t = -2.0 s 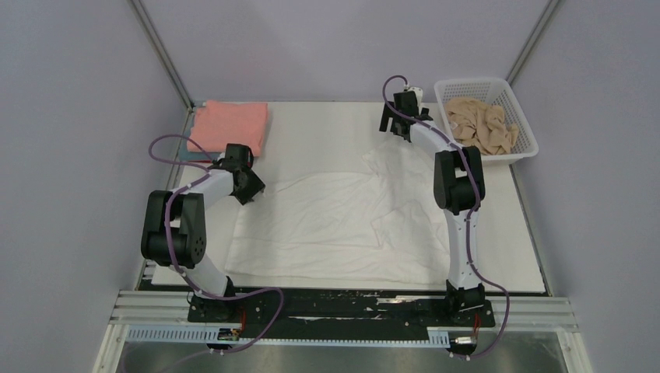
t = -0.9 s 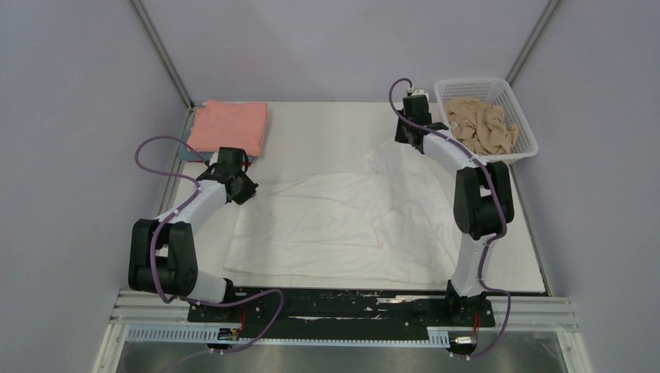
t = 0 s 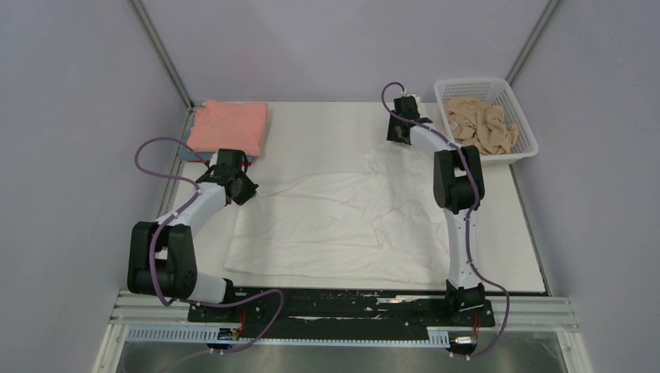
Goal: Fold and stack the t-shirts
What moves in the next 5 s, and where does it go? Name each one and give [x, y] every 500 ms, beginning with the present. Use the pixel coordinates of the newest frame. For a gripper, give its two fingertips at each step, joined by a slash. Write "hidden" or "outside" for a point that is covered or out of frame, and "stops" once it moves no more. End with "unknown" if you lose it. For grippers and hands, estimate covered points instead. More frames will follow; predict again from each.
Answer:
white t-shirt: [349, 224] [349, 224] [345, 232] [344, 240] [344, 244] stops
robot's left gripper: [253, 194]/[253, 194] [254, 194]/[254, 194] [252, 200]/[252, 200] [252, 214]/[252, 214] [251, 221]/[251, 221] [253, 229]/[253, 229] [228, 237]/[244, 212] [246, 234]/[264, 213] [246, 240]/[261, 222] [252, 235]/[252, 235] [247, 232]/[248, 231]
robot's right gripper: [395, 138]/[407, 139] [403, 144]/[404, 144] [411, 178]/[412, 178] [426, 200]/[427, 200] [434, 218]/[435, 218] [440, 238]/[441, 239] [433, 242]/[465, 258] [397, 222]/[426, 233] [402, 229]/[430, 240] stops

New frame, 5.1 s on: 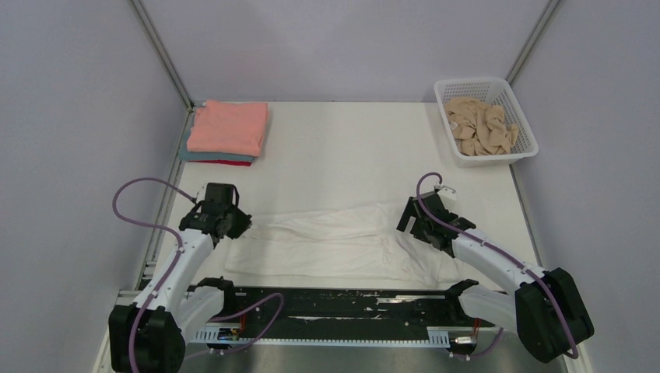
white t-shirt: [347, 247] [347, 247] [350, 247] [351, 234] [337, 200] [332, 196] [332, 196] [332, 196] [332, 196] [332, 197] [328, 204]
robot's left gripper: [248, 225]/[250, 223] [281, 213]/[282, 212] [250, 238]/[256, 233] [251, 239]/[260, 232] [284, 251]/[293, 244] [314, 267]/[340, 267] [290, 257]/[317, 260] [289, 274]/[310, 277] [293, 276]/[302, 278] [292, 275]/[292, 275] [286, 287]/[286, 287]
robot's right gripper: [403, 225]/[431, 236] [403, 224]/[431, 235] [404, 224]/[432, 235] [402, 205]/[429, 217] [349, 124]/[372, 131] [313, 122]/[332, 123] [345, 165]/[370, 167] [345, 256]/[368, 256] [344, 274]/[360, 274] [350, 285]/[350, 285] [353, 293]/[354, 293]

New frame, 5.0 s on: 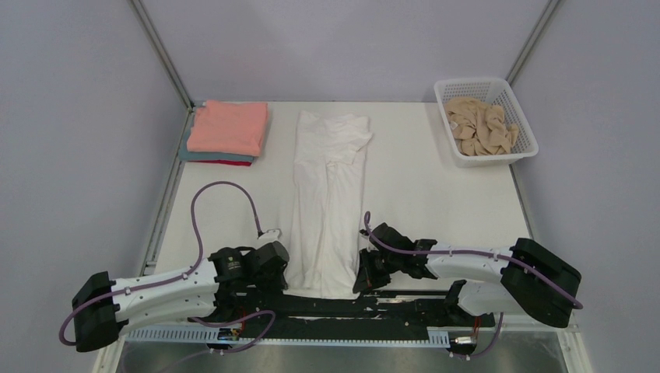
white t-shirt: [328, 204] [329, 206] [330, 205] [332, 178] [331, 173] [331, 172] [331, 172] [331, 172] [331, 172] [334, 174] [339, 212]
robot's left gripper: [285, 286]/[285, 286] [289, 287]/[289, 287] [294, 285]/[294, 285] [300, 214]/[300, 214] [302, 169]/[302, 169] [287, 163]/[313, 159] [272, 212]/[297, 204] [280, 221]/[301, 212] [299, 220]/[302, 219] [303, 221]/[303, 221] [292, 240]/[292, 240]
robot's right gripper: [353, 291]/[354, 291] [351, 293]/[352, 293] [358, 288]/[359, 288] [359, 214]/[360, 214] [358, 178]/[359, 178] [347, 166]/[369, 173] [309, 179]/[328, 179] [319, 156]/[343, 156] [352, 206]/[376, 210] [359, 224]/[360, 224] [358, 257]/[359, 257]

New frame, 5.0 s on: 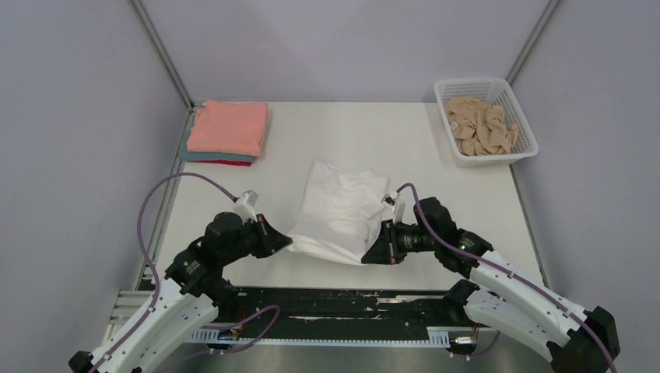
white t-shirt: [339, 212] [341, 204] [341, 201] [342, 198] [342, 198] [345, 194] [346, 192] [345, 192] [348, 188] [342, 179] [294, 135]
robot's left gripper: [290, 239]/[290, 239] [303, 193]/[303, 193] [312, 165]/[312, 165] [302, 168]/[324, 161] [317, 155]/[338, 150] [323, 163]/[343, 155] [302, 158]/[325, 151] [304, 188]/[326, 181] [335, 196]/[336, 195] [312, 162]/[312, 162] [263, 112]/[263, 112]
robot's right gripper: [362, 260]/[362, 260] [380, 212]/[381, 212] [382, 179]/[383, 180] [377, 171]/[392, 179] [349, 167]/[368, 174] [355, 165]/[374, 174] [379, 159]/[403, 165] [389, 183]/[414, 190] [392, 185]/[417, 193] [400, 185]/[426, 193] [405, 186]/[433, 194]

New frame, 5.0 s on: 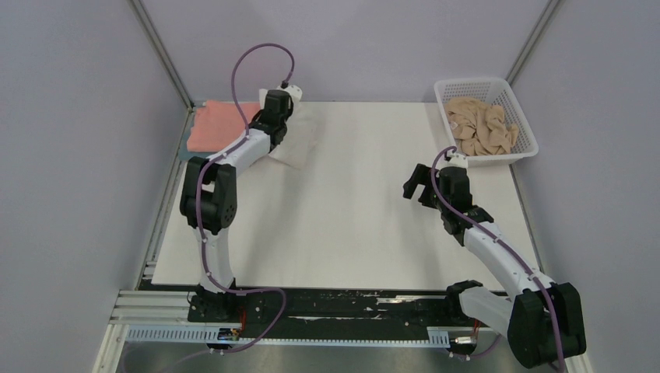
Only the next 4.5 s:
white t-shirt: [293, 134] [264, 106] [260, 101] [241, 118] [233, 122] stops
robot's left gripper: [267, 117]/[267, 117] [243, 88]/[243, 88] [237, 86]/[237, 86] [225, 105]/[225, 105] [195, 110]/[222, 116] [194, 91]/[222, 83] [209, 131]/[230, 123] [206, 127]/[224, 115] [237, 145]/[261, 135] [252, 198]/[277, 189]
robot's right gripper: [405, 185]/[433, 193] [407, 189]/[435, 197] [408, 190]/[436, 198] [410, 193]/[438, 201] [411, 193]/[440, 201] [412, 192]/[441, 201] [411, 193]/[440, 201] [415, 186]/[444, 196] [427, 182]/[456, 196] [425, 191]/[453, 204]

